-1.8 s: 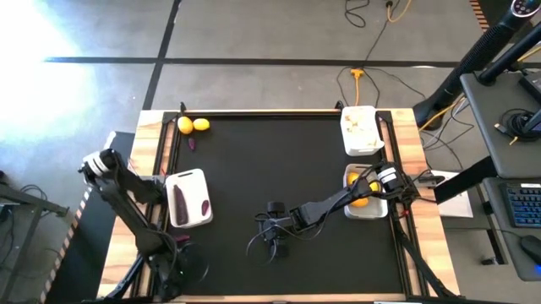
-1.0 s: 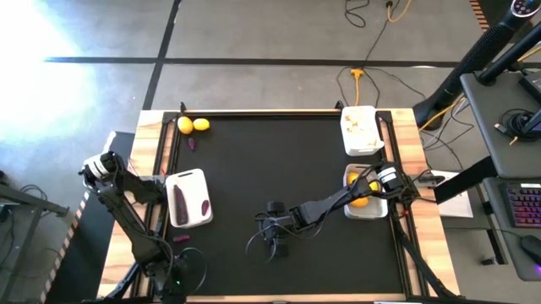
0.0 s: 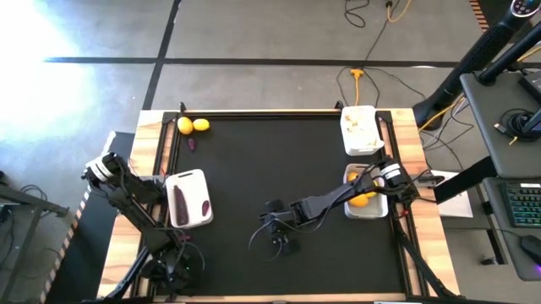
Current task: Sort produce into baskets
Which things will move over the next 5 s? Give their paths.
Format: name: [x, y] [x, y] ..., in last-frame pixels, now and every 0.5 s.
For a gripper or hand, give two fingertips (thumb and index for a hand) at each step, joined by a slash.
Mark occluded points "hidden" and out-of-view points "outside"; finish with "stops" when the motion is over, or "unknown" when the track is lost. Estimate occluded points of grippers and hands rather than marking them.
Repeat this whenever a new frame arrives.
left gripper: [176, 277]/[162, 274] [176, 280]/[164, 279] [175, 281]/[166, 279] [174, 280]/[167, 278] [181, 269]/[175, 270] [207, 255]/[203, 259] [244, 242]/[240, 247] [277, 217]/[275, 222] [288, 200]/[286, 208] [273, 190]/[271, 206] [264, 192]/[263, 209]
right gripper: [276, 222]/[282, 236] [285, 222]/[292, 235] [290, 221]/[297, 233] [291, 220]/[298, 233] [292, 220]/[299, 233] [293, 220]/[299, 235] [295, 217]/[298, 233] [295, 209]/[298, 225] [292, 199]/[293, 213] [285, 193]/[285, 201] [282, 189]/[282, 195]

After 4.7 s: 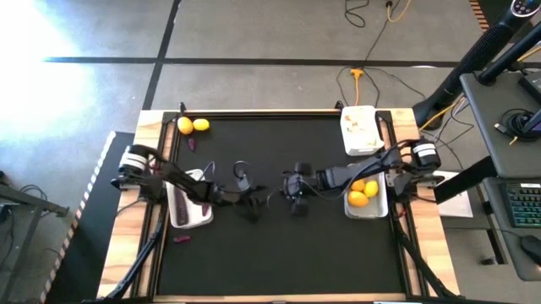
left gripper: [267, 187]/[265, 205] [262, 195]/[262, 211] [258, 204]/[259, 217] [244, 197]/[246, 211] [234, 192]/[237, 206] [244, 194]/[245, 204] [254, 195]/[254, 202] [230, 191]/[229, 196] [202, 195]/[200, 201] [198, 200]/[192, 208] [186, 215]/[174, 222]
right gripper: [282, 191]/[282, 197] [281, 188]/[281, 194] [280, 186]/[280, 192] [267, 189]/[267, 195] [257, 192]/[257, 199] [263, 193]/[264, 204] [269, 195]/[270, 210] [276, 196]/[277, 213] [283, 200]/[284, 216] [286, 208]/[286, 223] [284, 213]/[284, 228]

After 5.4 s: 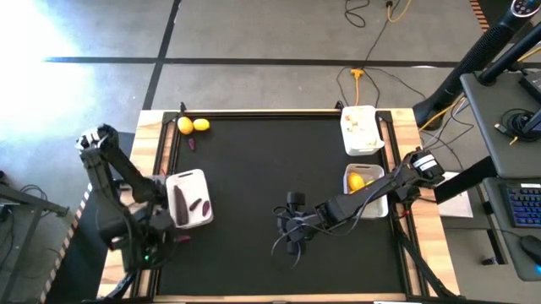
small slim purple eggplant: [182, 239] [182, 239] [182, 239] hidden hidden hidden hidden hidden hidden hidden [198, 216]
left gripper: [167, 234]/[152, 239] [176, 233]/[165, 243] [182, 234]/[175, 246] [176, 236]/[173, 242] [177, 222]/[173, 228] [203, 205]/[198, 211] [211, 206]/[206, 217] [205, 204]/[201, 215] [204, 173]/[205, 182] [202, 141]/[209, 150] [197, 128]/[208, 135]
right gripper: [282, 215]/[282, 231] [282, 215]/[282, 231] [283, 215]/[283, 231] [288, 214]/[288, 230] [290, 215]/[289, 231] [292, 215]/[291, 231] [292, 209]/[291, 225] [292, 206]/[292, 222] [296, 195]/[296, 210] [300, 183]/[300, 198] [302, 175]/[303, 190]

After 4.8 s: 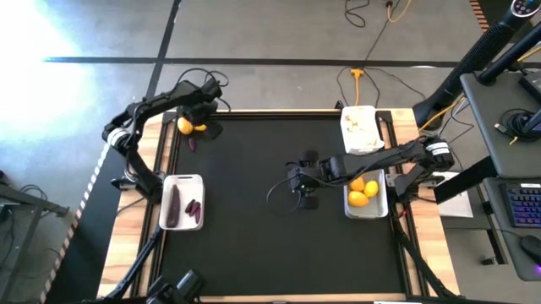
small purple eggplant: [192, 144] [192, 144] [192, 144] [192, 146] [193, 150] [199, 155] [204, 158] [208, 160] hidden hidden hidden
left gripper: [201, 122]/[211, 130] [190, 135]/[204, 142] [186, 141]/[201, 145] [187, 144]/[198, 144] [189, 149]/[197, 147] [195, 154]/[203, 152] [201, 157]/[209, 155] [210, 167]/[216, 166] [234, 208]/[233, 213] [235, 226]/[231, 231] [225, 235]/[221, 240]
right gripper: [303, 177]/[303, 191] [301, 173]/[303, 188] [303, 174]/[306, 188] [306, 178]/[310, 192] [308, 180]/[313, 194] [309, 180]/[314, 194] [309, 180]/[314, 194] [308, 183]/[313, 198] [301, 198]/[305, 218] [292, 212]/[298, 233] [293, 225]/[299, 244]

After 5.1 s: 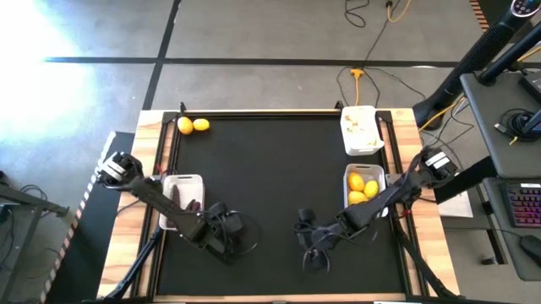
left gripper: [223, 236]/[219, 241] [224, 236]/[220, 241] [225, 236]/[221, 241] [202, 215]/[197, 220] [188, 208]/[181, 214] [190, 195]/[182, 204] [194, 157]/[196, 166] [197, 122]/[209, 132] [195, 126]/[205, 135] [192, 130]/[201, 139] [195, 121]/[204, 135]
right gripper: [294, 228]/[300, 246] [292, 227]/[297, 246] [289, 226]/[294, 246] [283, 215]/[287, 238] [285, 209]/[288, 231] [291, 201]/[294, 224] [296, 192]/[299, 213] [301, 185]/[302, 203] [304, 183]/[305, 200] stops
hand on the left: outside outside outside outside outside outside outside outside outside [159, 292]/[162, 278] [169, 295]/[172, 282]

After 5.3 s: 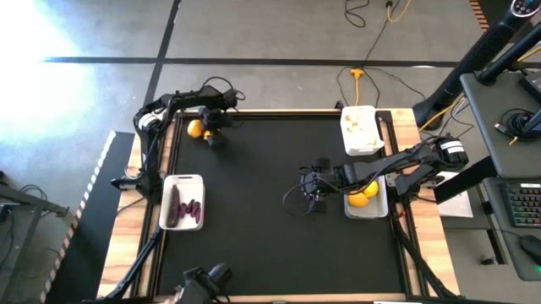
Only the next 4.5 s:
orange-yellow lemon: [196, 128] [263, 155] [277, 179] [287, 189] [283, 190] hidden hidden hidden hidden hidden
left gripper: [197, 120]/[205, 135] [267, 148]/[262, 163] [280, 172]/[276, 187] [287, 175]/[284, 195] [265, 179]/[264, 199] [253, 182]/[257, 199] [252, 191]/[255, 209] [235, 168]/[244, 184] [210, 136]/[226, 148] [195, 121]/[214, 129]
right gripper: [308, 181]/[308, 198] [308, 181]/[308, 198] [292, 182]/[293, 201] [285, 180]/[285, 198] [281, 183]/[281, 198] [286, 179]/[286, 193] [340, 181]/[340, 195] [354, 180]/[354, 194] [362, 180]/[362, 194] [363, 180]/[362, 196]

